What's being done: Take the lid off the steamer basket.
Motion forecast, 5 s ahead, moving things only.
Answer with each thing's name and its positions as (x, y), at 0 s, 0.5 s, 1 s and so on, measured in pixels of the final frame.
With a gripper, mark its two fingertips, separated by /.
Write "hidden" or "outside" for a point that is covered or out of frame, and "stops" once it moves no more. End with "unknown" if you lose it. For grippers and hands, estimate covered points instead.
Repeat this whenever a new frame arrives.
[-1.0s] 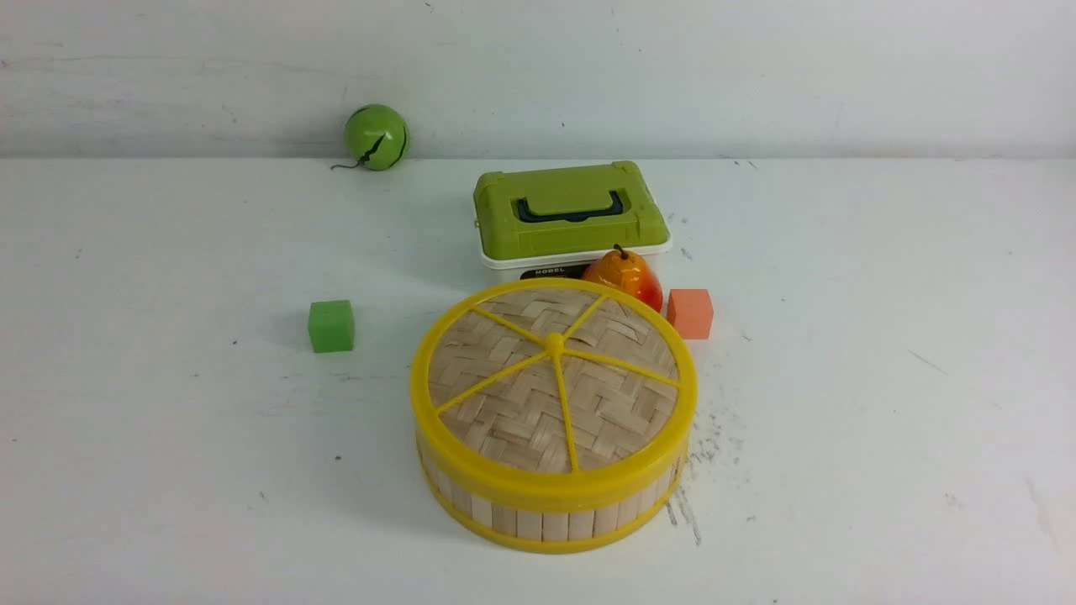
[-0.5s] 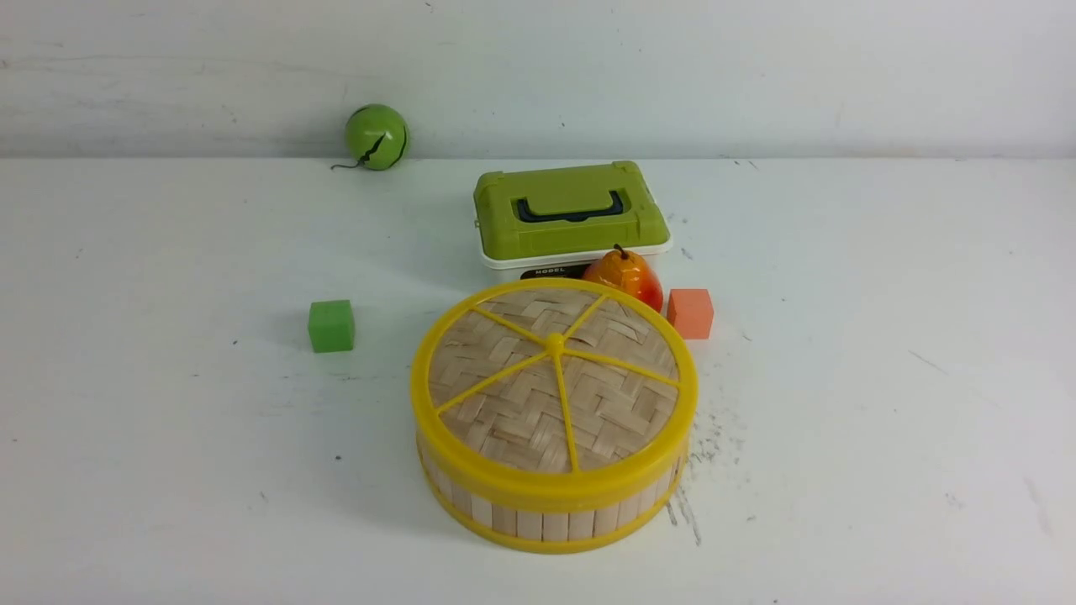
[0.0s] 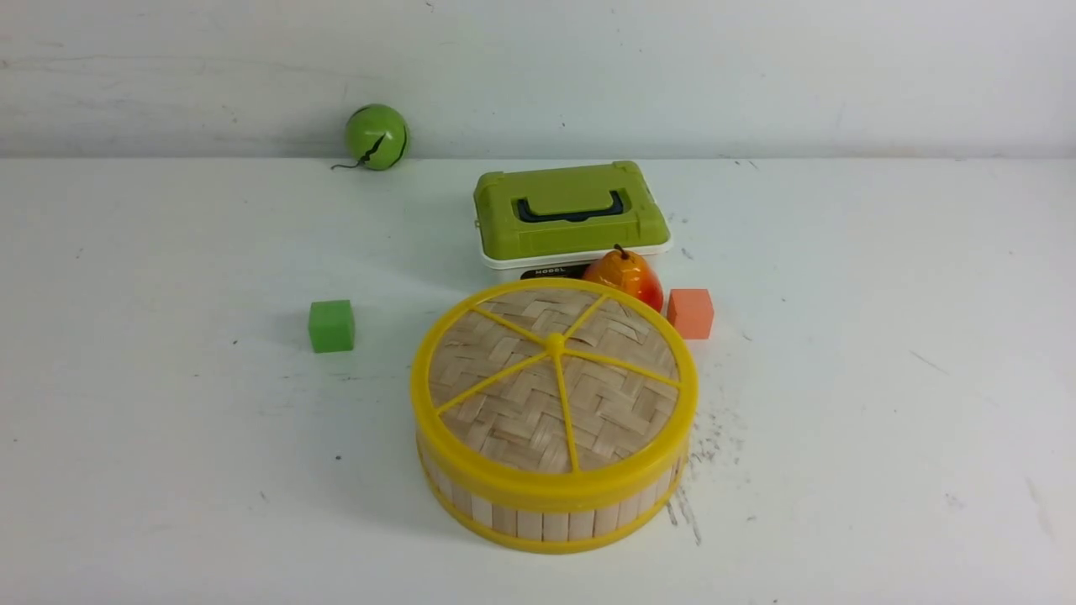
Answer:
yellow-rimmed woven steamer lid: (555, 388) (555, 388) (555, 388) (555, 388) (555, 388) (555, 388) (634, 332) (785, 307) (864, 454) stops
robot's right gripper: outside outside outside (817, 301)/(819, 300) (561, 306)/(603, 283) (521, 343)/(550, 326) (529, 317)/(542, 310) (871, 301)/(888, 297) (843, 395)/(861, 394) (925, 259)/(958, 260) outside

